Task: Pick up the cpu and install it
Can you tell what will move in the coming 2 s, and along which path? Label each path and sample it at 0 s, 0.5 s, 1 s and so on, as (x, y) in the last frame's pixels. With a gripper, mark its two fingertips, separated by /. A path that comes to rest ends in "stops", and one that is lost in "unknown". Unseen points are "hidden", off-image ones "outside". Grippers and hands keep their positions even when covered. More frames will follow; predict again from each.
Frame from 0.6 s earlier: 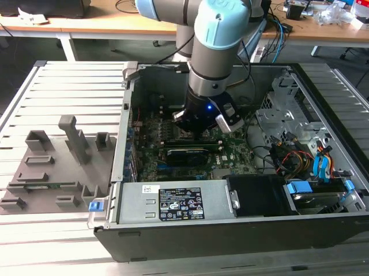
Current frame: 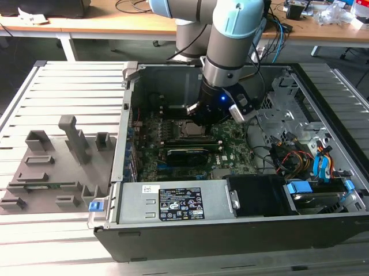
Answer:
gripper: (204, 139)/(204, 139) (206, 137)/(206, 137) (207, 132)/(206, 132) (208, 127)/(208, 127) (208, 126)/(208, 126)

